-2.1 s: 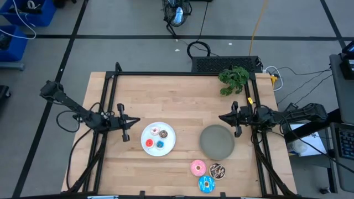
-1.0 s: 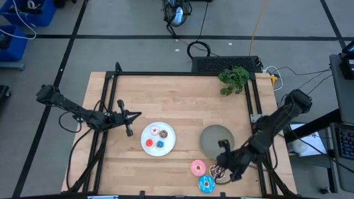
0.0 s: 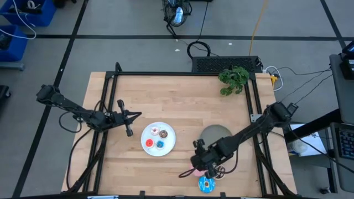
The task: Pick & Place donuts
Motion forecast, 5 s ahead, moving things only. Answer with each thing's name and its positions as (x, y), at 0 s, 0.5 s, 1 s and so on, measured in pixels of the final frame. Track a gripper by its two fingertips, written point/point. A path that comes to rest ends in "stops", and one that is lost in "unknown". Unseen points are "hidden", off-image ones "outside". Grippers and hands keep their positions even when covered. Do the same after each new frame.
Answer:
pink frosted donut: (198, 167) (198, 168) (198, 168) (197, 165) (200, 156) (212, 139) (215, 135) stops
robot's right gripper: (197, 165)/(195, 159) (196, 166)/(192, 158) (195, 167)/(192, 159) (192, 162)/(192, 161) (195, 151)/(195, 150) (212, 133)/(212, 132) (212, 132)/(212, 132) (211, 130)/(211, 130) (213, 131)/(213, 131) (214, 132)/(214, 131) (213, 133)/(214, 127)

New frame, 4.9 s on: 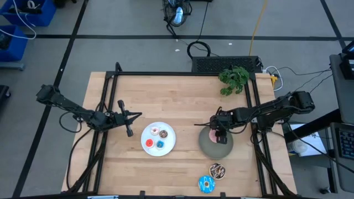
robot's right gripper: (213, 133)/(214, 128) (212, 131)/(213, 124) (212, 147)/(211, 141) (217, 159)/(217, 158) (218, 165)/(217, 163) (214, 170)/(212, 163) (214, 172)/(211, 164) (216, 173)/(212, 165) (216, 173)/(212, 166) (214, 172)/(213, 171) (219, 151)/(219, 150)

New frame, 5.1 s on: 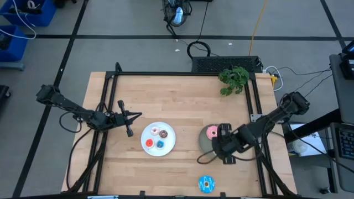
robot's right gripper: (220, 147)/(220, 146) (223, 142)/(223, 141) (222, 142)/(222, 141) (224, 142)/(224, 140) (225, 144)/(225, 137) (227, 147)/(226, 138) (230, 146)/(230, 139) (223, 144)/(223, 137) (206, 157)/(206, 156) (202, 172)/(202, 172) (202, 181)/(201, 178)

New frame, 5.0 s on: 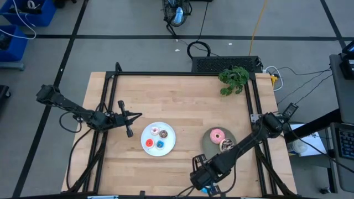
blue frosted donut: (206, 184) (206, 184) (207, 185) (207, 173) (207, 159) (208, 148) (214, 148) (217, 148) stops
robot's right gripper: (202, 181)/(201, 178) (205, 182)/(201, 171) (205, 186)/(201, 175) (206, 184)/(203, 176) (204, 171)/(204, 170) (207, 147)/(207, 146) (213, 145)/(213, 145) (215, 146)/(215, 143) (217, 148)/(216, 140) (215, 142)/(214, 136) (219, 127)/(219, 126)

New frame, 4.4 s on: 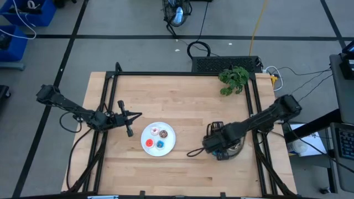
robot's left gripper: (143, 113)/(143, 114) (143, 113)/(143, 114) (145, 111)/(145, 111) (139, 110)/(139, 111) (136, 117)/(136, 117) (138, 120)/(138, 120) stops
robot's right gripper: (216, 146)/(215, 138) (218, 127)/(218, 127) (226, 122)/(226, 122) (229, 120)/(229, 120) (227, 121)/(227, 121) (224, 119)/(224, 119) stops

